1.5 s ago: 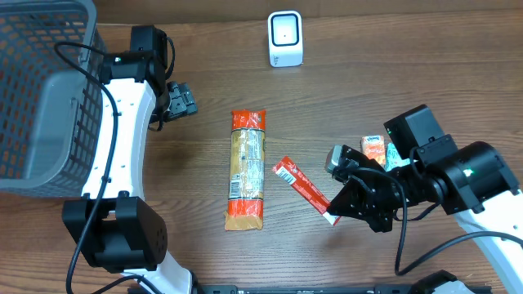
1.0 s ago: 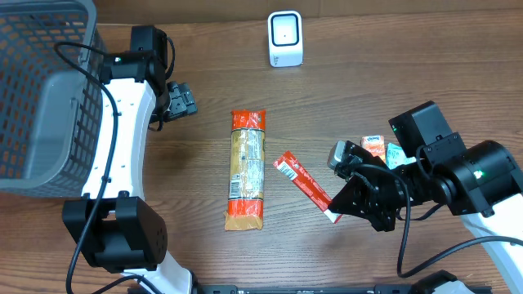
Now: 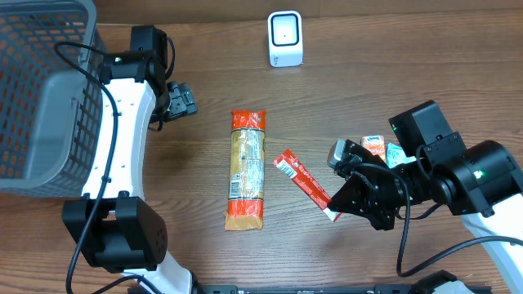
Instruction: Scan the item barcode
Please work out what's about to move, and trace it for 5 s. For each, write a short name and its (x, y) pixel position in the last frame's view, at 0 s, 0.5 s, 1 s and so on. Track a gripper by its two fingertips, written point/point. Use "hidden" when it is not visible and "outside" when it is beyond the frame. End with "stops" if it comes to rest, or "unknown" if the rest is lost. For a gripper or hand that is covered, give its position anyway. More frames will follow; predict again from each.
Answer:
red stick packet: (307, 185) (308, 184) (308, 183) (309, 163) (311, 130) (312, 93) (297, 55) (282, 39) (292, 28) (303, 35) (305, 41)
robot's right gripper: (331, 207)/(331, 207) (332, 207)/(332, 206) (332, 206)/(332, 206) (334, 196)/(334, 196) (332, 160)/(332, 160) (321, 111)/(321, 111) (320, 73)/(320, 73) (310, 52)/(310, 52) (310, 37)/(310, 37) (319, 49)/(319, 49) (322, 54)/(322, 54)

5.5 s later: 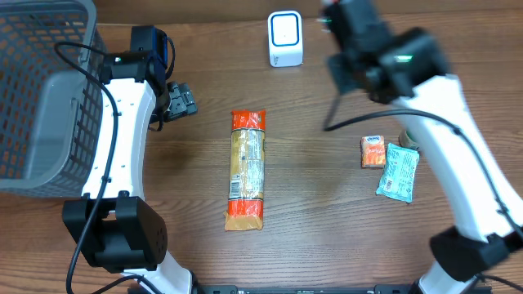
red stick packet: (337, 31) (382, 90) (379, 142) (380, 147) stops
spaghetti pack with orange ends: (246, 170) (246, 170) (246, 170) (246, 170) (246, 170) (246, 170) (249, 168) (253, 167) (275, 153) (277, 154) (270, 155)
robot's right gripper: (357, 63)/(357, 63) (386, 115)/(386, 115) (378, 154)/(379, 154) (366, 163)/(397, 160) (314, 142)/(346, 145) (257, 157)/(294, 158) (235, 173)/(272, 169) (247, 170)/(283, 165) (272, 157)/(308, 157) (271, 185)/(307, 185) (249, 205)/(284, 202)

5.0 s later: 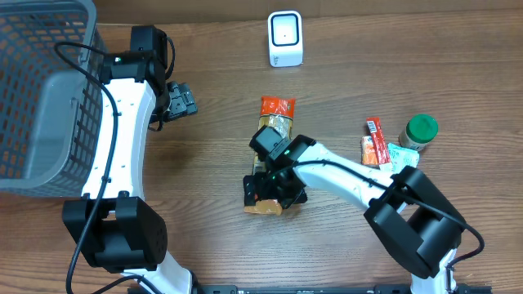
spaghetti pack with orange ends: (270, 155) (270, 156) (270, 156) (277, 159) (285, 163) (292, 167) (300, 170) (309, 174) stops
robot's right gripper: (249, 205)/(284, 202) (247, 206)/(283, 204) (260, 160)/(294, 165) (260, 150)/(295, 152) (264, 150)/(298, 152) (298, 168)/(335, 167) (309, 168)/(348, 163) (297, 161)/(333, 152) (300, 166)/(334, 159) (309, 172)/(328, 167) (312, 170)/(322, 168)

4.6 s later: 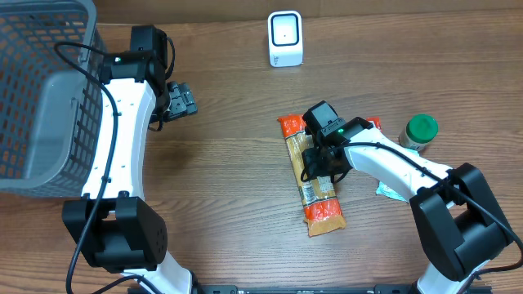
spaghetti pack with orange ends: (311, 175) (310, 174) (309, 174) (307, 175) (308, 172) (309, 167) (309, 155) (304, 129) (300, 81) (294, 37) (284, 2)
robot's right gripper: (309, 172)/(327, 167) (312, 170)/(321, 167) (312, 169)/(320, 168) (309, 172)/(314, 170) (307, 185)/(310, 181) (309, 174)/(311, 173) (316, 153)/(318, 152) (312, 140)/(314, 139) (303, 66)/(305, 65) (289, 40)/(290, 39) outside

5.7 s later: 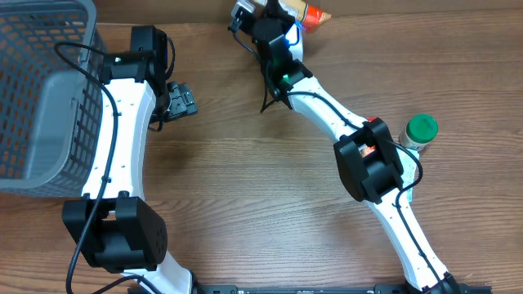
red stick packet: (380, 147) (380, 147) (380, 147) (381, 147) (382, 148) (387, 148) stops
spaghetti pack with orange ends: (276, 2) (299, 27) (323, 52) (341, 87) (353, 136) (358, 156) stops
small orange packet: (373, 152) (373, 152) (373, 152) (374, 152) (377, 152) (382, 151) stops
robot's right gripper: outside (269, 1)/(270, 0) (298, 18)/(299, 17) (357, 107)/(359, 106) (359, 139)/(360, 139) (351, 146)/(377, 143) (345, 133)/(387, 130) (344, 131)/(386, 128) (340, 127)/(383, 125) (366, 104)/(419, 105) (446, 159)/(508, 161)

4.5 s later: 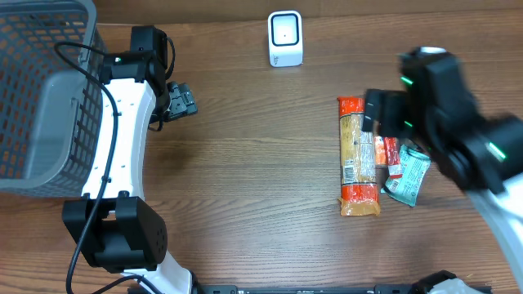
robot's left gripper: (144, 126)/(184, 111) (144, 126)/(184, 111) (144, 126)/(184, 111) (144, 126)/(184, 111) (144, 126)/(184, 111) (144, 126)/(184, 111) (144, 126)/(184, 111) (144, 126)/(184, 111) (144, 126)/(184, 111) (144, 125)/(184, 111) (109, 120)/(157, 97)
robot's right gripper: (366, 104)/(419, 105) (446, 159)/(508, 161) (457, 207)/(513, 207) (433, 182)/(478, 180) (415, 163)/(459, 151) (391, 165)/(432, 160) (388, 168)/(429, 164) stops

